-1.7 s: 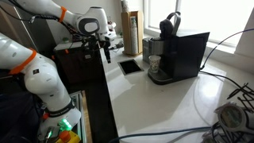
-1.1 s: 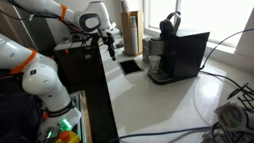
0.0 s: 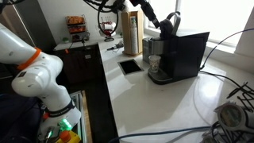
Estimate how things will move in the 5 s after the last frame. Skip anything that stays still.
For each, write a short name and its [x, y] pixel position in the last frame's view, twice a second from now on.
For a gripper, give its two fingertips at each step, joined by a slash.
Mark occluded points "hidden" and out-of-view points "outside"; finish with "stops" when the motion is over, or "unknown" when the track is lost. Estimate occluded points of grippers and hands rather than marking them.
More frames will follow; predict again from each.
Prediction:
gripper: [159, 27]/[156, 22] [162, 25]/[159, 21] [171, 16]/[166, 13] outside outside outside outside outside/[185, 1] [196, 8]/[183, 10] [199, 8]/[188, 10] [196, 12]/[185, 12]

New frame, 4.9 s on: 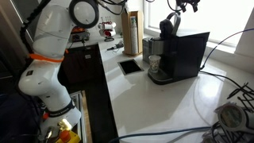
coffee maker lid with silver handle: [170, 25] [169, 25] [167, 25] [164, 27] [162, 28] [161, 30] [160, 31] [160, 31] [159, 32] [158, 34] [158, 35]
gripper: [196, 11]/[186, 12] [190, 14]/[180, 14] [184, 15]/[174, 14] [173, 20]/[164, 18] [169, 23]/[159, 21] [167, 25]/[158, 22] [158, 32]/[151, 28] [156, 31]/[149, 27] [151, 36]/[144, 32] [151, 37]/[144, 33] [150, 37]/[146, 34]

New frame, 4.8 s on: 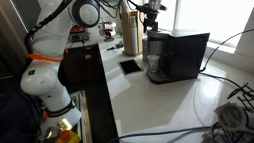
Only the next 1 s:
gripper: [151, 37]/[145, 33] [150, 38]/[147, 36] [154, 31]/[153, 28]

